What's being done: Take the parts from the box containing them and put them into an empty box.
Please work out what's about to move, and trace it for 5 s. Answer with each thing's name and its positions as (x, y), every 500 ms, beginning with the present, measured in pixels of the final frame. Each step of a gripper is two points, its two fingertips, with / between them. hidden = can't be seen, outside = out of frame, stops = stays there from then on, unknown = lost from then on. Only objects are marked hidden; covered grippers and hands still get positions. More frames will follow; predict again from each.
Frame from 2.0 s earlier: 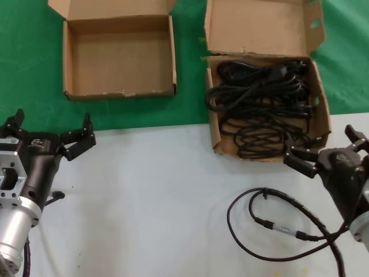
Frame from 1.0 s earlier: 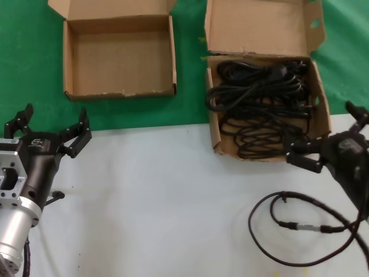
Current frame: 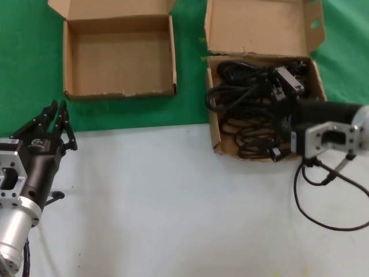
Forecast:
bundled black power cable: (255, 89) (255, 89) (254, 88) (245, 81) (213, 58) (182, 35) (154, 33) (126, 32) (105, 32) (95, 33) (84, 35)
robot's right gripper: (255, 142)/(252, 82) (235, 131)/(229, 77) (225, 119)/(221, 81) (219, 102)/(218, 86) (221, 67)/(220, 56) (160, 38)/(159, 27) (103, 47)/(102, 36) (92, 38)/(91, 28) (104, 27)/(101, 5) (117, 8)/outside (142, 7)/outside

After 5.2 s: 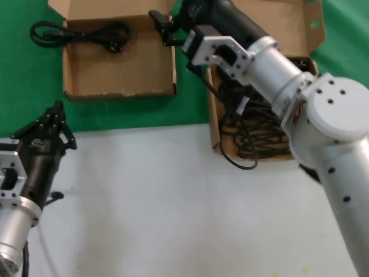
robot's left gripper: (57, 101)/(61, 102) (57, 101)/(61, 102) (55, 102)/(62, 103) (45, 104)/(68, 105) (31, 108)/(76, 110) (21, 113)/(81, 115) (17, 116)/(81, 117) stops
robot's right gripper: (152, 11)/outside (177, 11)/outside (192, 28)/outside (215, 58)/(268, 9) (237, 83)/(294, 47) (258, 106)/(317, 81) (279, 126)/(339, 113) (286, 132)/(346, 123) stops

